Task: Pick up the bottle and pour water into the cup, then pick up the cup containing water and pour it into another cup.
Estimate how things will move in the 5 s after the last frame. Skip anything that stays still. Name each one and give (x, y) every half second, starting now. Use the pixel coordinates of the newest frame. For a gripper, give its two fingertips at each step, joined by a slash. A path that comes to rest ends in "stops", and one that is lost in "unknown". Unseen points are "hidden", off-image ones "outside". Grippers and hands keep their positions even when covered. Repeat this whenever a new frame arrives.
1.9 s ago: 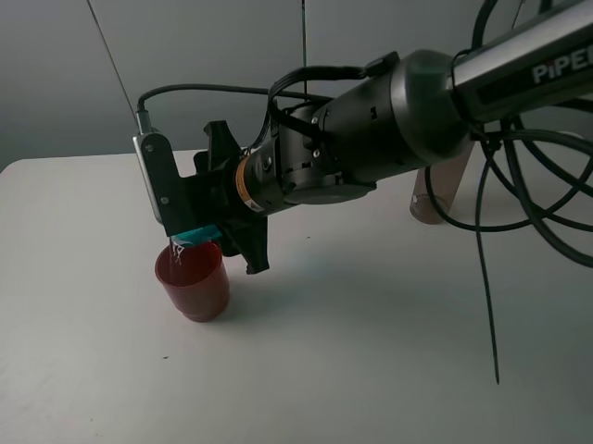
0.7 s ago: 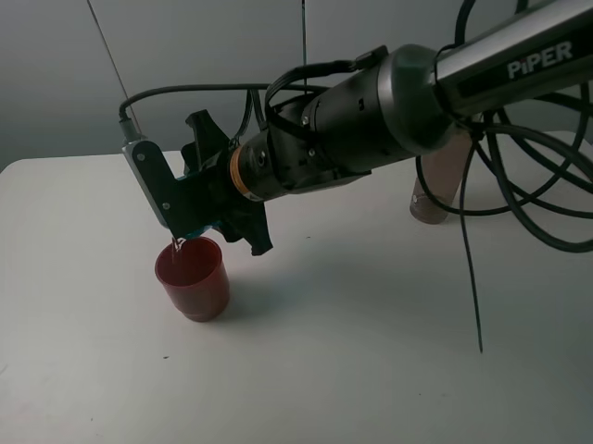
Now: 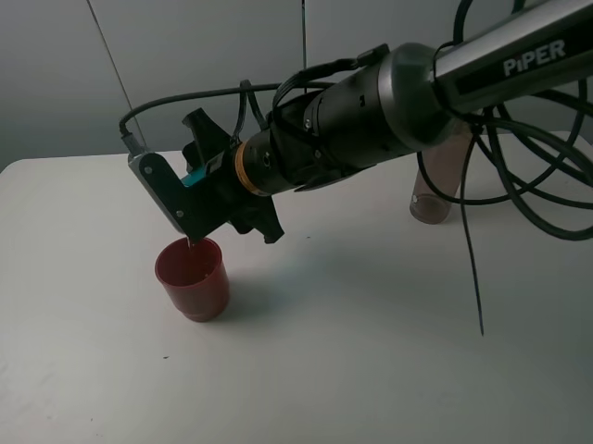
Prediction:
translucent teal cup: (200, 199) (201, 198) (201, 199) (198, 200) (192, 200) (187, 201) (186, 201) (185, 201) (186, 203) (184, 200) (184, 174)
black robot gripper: (217, 219)/(192, 176) (219, 218)/(192, 175) (220, 218)/(191, 177) (218, 217)/(186, 178) (214, 216)/(180, 178) (210, 216)/(174, 179) (210, 215)/(171, 180) (211, 212)/(168, 182) (213, 210)/(167, 185) (211, 208)/(165, 182) (200, 194)/(179, 155)

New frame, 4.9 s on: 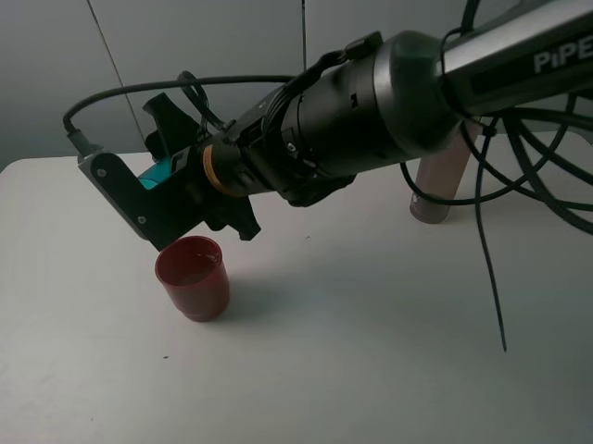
translucent teal cup: (171, 186) (225, 135) (255, 138) (281, 155) (294, 202) (299, 209) (309, 211) stops
black robot gripper: (195, 205)/(159, 163) (216, 158)/(242, 130) (238, 162)/(277, 140) (260, 181)/(301, 160) (274, 222)/(315, 204) (274, 229)/(321, 211) (277, 229)/(341, 202) (309, 193)/(368, 171) (403, 179)/(478, 173) outside outside

